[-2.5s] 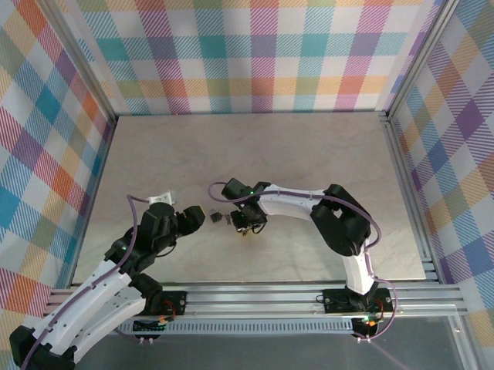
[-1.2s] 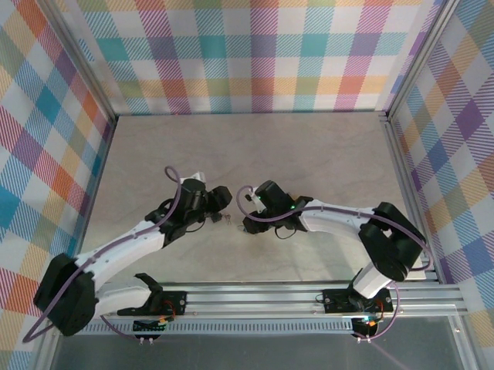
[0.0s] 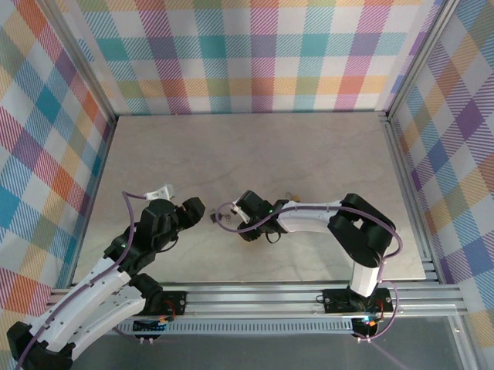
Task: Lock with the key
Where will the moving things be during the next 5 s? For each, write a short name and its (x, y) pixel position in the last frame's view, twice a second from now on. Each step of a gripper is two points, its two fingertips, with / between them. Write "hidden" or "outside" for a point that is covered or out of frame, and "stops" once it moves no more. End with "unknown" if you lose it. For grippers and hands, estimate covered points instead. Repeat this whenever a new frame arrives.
robot's left gripper: (187, 208)/(200, 202) (186, 210)/(200, 203) (186, 210)/(200, 204) (188, 214)/(202, 207) (194, 213)/(208, 206) (207, 213)/(219, 206) (226, 216)/(236, 210) (236, 218)/(245, 212) (241, 216)/(248, 212) (245, 216)/(249, 213) (247, 215)/(247, 215)
robot's right gripper: (244, 232)/(251, 225) (247, 232)/(253, 227) (248, 231)/(252, 227) (248, 231)/(251, 228) (254, 234)/(257, 232) (254, 229)/(256, 227) (251, 226)/(253, 224) stops

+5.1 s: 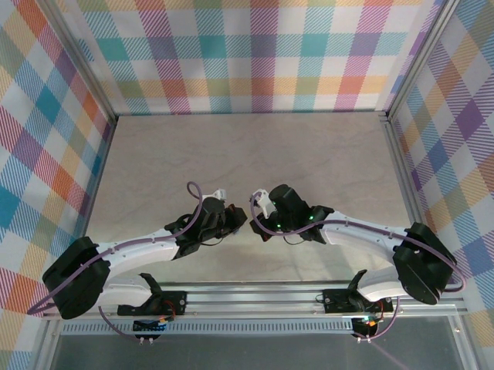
robot's left gripper: (246, 215)/(246, 215) (203, 206)/(214, 200) (190, 214)/(203, 208) (186, 214)/(199, 209) (183, 215)/(196, 209) (182, 215)/(196, 210) (182, 215)/(195, 210) (188, 218)/(201, 212) (201, 217)/(213, 212) (197, 217)/(210, 212) (195, 218)/(208, 212)
robot's right gripper: (251, 224)/(251, 224) (240, 235)/(252, 228) (230, 230)/(242, 222) (224, 229)/(237, 220) (228, 227)/(237, 220) (227, 228)/(237, 221) (229, 227)/(236, 222) (235, 230)/(242, 225) (240, 232)/(250, 225) (235, 235)/(245, 228) (235, 232)/(243, 227)

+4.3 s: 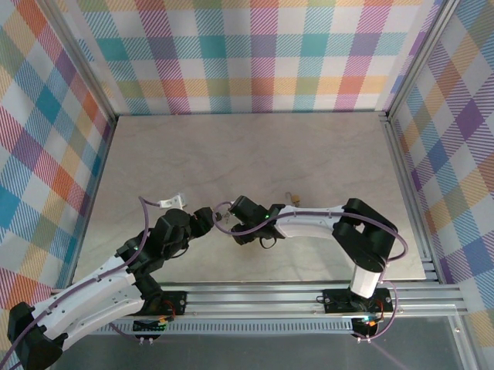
robot's left gripper: (199, 217)/(211, 211) (195, 218)/(208, 212) (195, 218)/(208, 212) (195, 218)/(208, 212) (204, 222)/(217, 216) (220, 227)/(231, 221) (214, 221)/(224, 214) (210, 222)/(222, 216) (210, 222)/(221, 216) (210, 223)/(222, 217) (218, 224)/(230, 218)
robot's right gripper: (238, 234)/(248, 227) (234, 233)/(243, 227) (236, 231)/(241, 227) (238, 231)/(243, 228) (246, 231)/(249, 229) (249, 229)/(254, 226) (248, 228)/(258, 224) (248, 229)/(259, 226) (250, 226)/(258, 224) (251, 226)/(256, 224) (250, 229)/(254, 227)

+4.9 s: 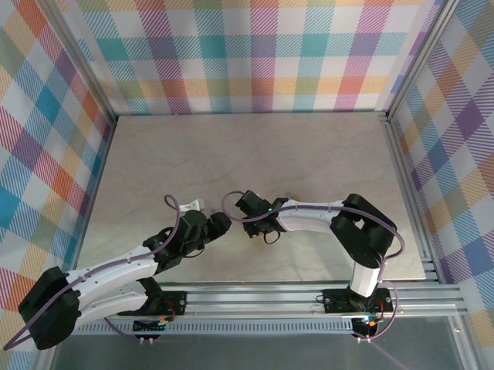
robot's left gripper: (217, 224)/(228, 218) (227, 227)/(238, 221) (233, 228)/(242, 221) (224, 224)/(233, 217) (219, 226)/(229, 220) stops
robot's right gripper: (251, 227)/(255, 226) (249, 228)/(252, 227) (248, 228)/(251, 227) (250, 215)/(263, 212) (252, 214)/(265, 213) (255, 213)/(265, 215) (256, 210)/(263, 212) (256, 211)/(260, 212) (254, 209)/(257, 210) (254, 206)/(257, 207) (255, 205)/(256, 205)

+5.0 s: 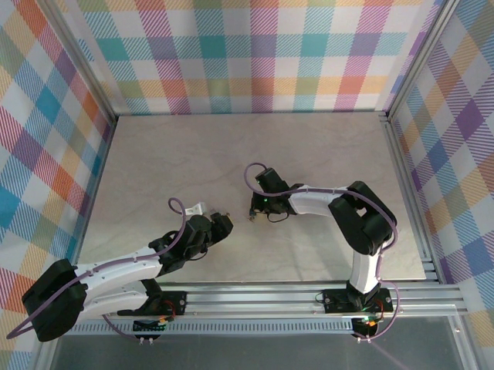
blue padlock with keys: (252, 213) (251, 216) (242, 219) (243, 224) (243, 224) (242, 225) (242, 225) (242, 225) (241, 225) (241, 225) (235, 221)
robot's left gripper: (219, 227)/(230, 221) (225, 223)/(235, 218) (235, 212)/(242, 211) (237, 209)/(242, 209) (241, 210)/(244, 210) (236, 214)/(240, 214) (239, 217)/(241, 217) (238, 216)/(241, 216) (238, 216)/(240, 216) (239, 215)/(239, 215) (231, 211)/(231, 211)
robot's right gripper: (255, 205)/(256, 205) (254, 206)/(254, 206) (245, 207)/(245, 207) (243, 214)/(243, 214) (243, 215)/(243, 215) (243, 214)/(243, 214) (242, 215)/(242, 215) (241, 216)/(241, 216) (241, 216)/(241, 216) (241, 216)/(241, 216) (241, 217)/(246, 211)

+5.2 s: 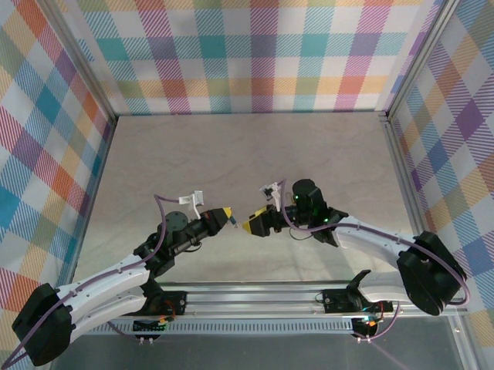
robot's left gripper: (229, 210)/(229, 210) (233, 209)/(233, 209) (237, 212)/(237, 212) stops
robot's right gripper: (244, 226)/(250, 219) (234, 229)/(242, 225) (238, 220)/(243, 218) (238, 221)/(239, 220) (240, 222)/(240, 221) (241, 223)/(241, 222) (239, 225)/(239, 224) (241, 223)/(242, 222) (244, 219)/(248, 217) (245, 221)/(252, 217) (243, 221)/(248, 220)

